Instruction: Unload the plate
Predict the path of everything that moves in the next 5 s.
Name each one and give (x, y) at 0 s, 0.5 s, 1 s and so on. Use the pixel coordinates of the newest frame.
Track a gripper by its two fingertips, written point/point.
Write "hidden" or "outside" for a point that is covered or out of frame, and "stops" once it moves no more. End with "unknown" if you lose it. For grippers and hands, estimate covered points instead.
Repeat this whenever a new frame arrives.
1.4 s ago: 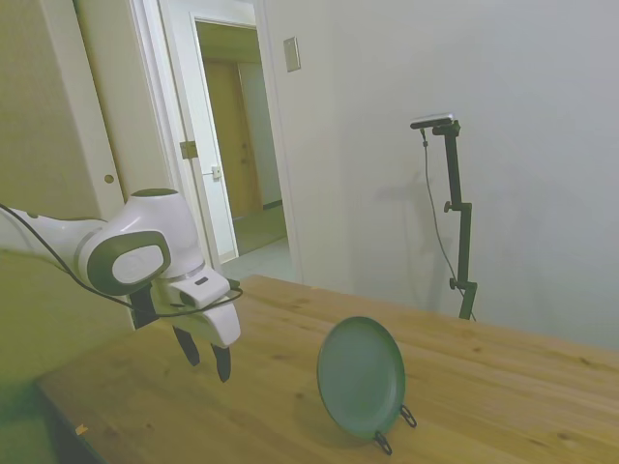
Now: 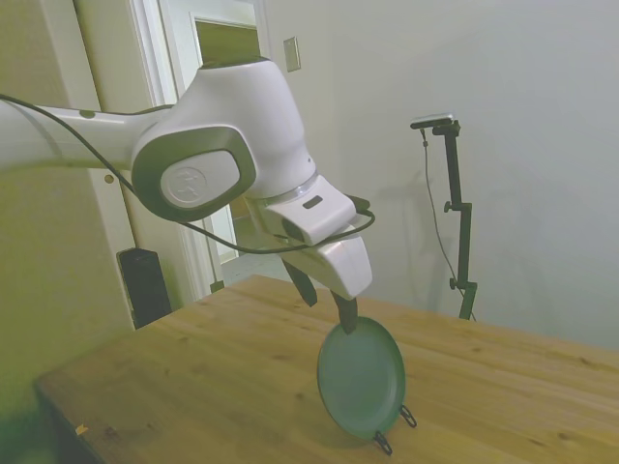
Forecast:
green plate: (361, 378) (361, 378) (361, 378) (361, 378) (361, 378) (361, 378) (368, 381) (370, 362) (359, 308) (370, 298) (403, 342)
black wire plate stand: (376, 400) (376, 400) (376, 400) (376, 400) (376, 400) (376, 400) (382, 405) (386, 408) stops
gripper: (349, 330)/(315, 305) (378, 328)/(337, 296) (366, 337)/(328, 307) (357, 345)/(321, 315) (356, 347)/(320, 318) (350, 344)/(329, 327) (346, 340)/(338, 334) (340, 318)/(340, 318) (315, 238)/(315, 238) (346, 260)/(346, 260) (384, 315)/(384, 315)

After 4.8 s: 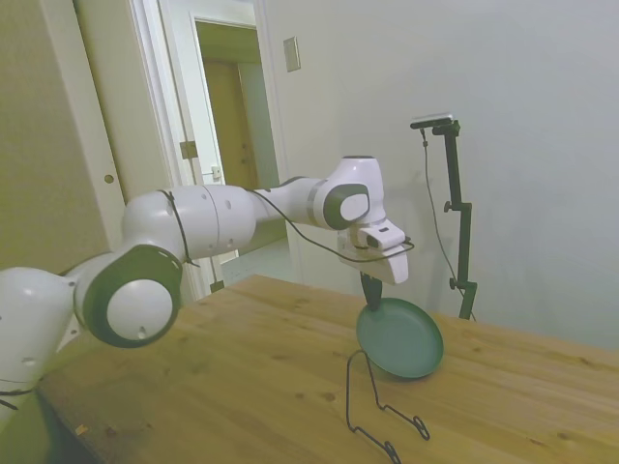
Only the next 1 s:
green plate: (399, 338) (407, 347) (415, 355)
gripper: (373, 304)/(373, 304) (389, 317)/(389, 317) (391, 315)/(386, 312)

